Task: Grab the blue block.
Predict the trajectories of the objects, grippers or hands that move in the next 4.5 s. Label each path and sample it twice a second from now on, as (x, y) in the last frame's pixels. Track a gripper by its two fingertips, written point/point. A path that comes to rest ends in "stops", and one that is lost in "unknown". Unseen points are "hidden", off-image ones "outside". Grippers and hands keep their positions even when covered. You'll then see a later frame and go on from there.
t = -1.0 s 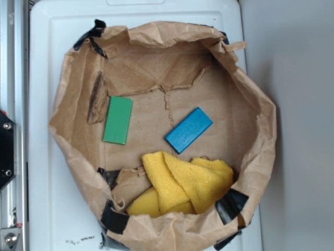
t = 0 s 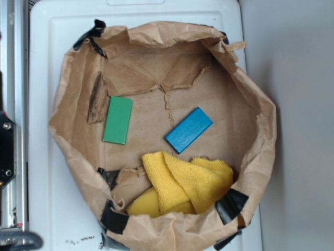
blue block: (189, 130) (189, 130) (189, 130) (189, 130) (189, 130) (189, 130) (189, 130) (186, 131) (180, 132) (174, 134)
black robot gripper: outside (34, 180)/(31, 112) (123, 177)/(120, 109) (168, 175)/(165, 107) (175, 168)/(173, 104) (182, 156)/(181, 94) (201, 153)/(198, 95) (206, 151)/(202, 103) (203, 149)/(201, 115) (200, 147)/(199, 126)

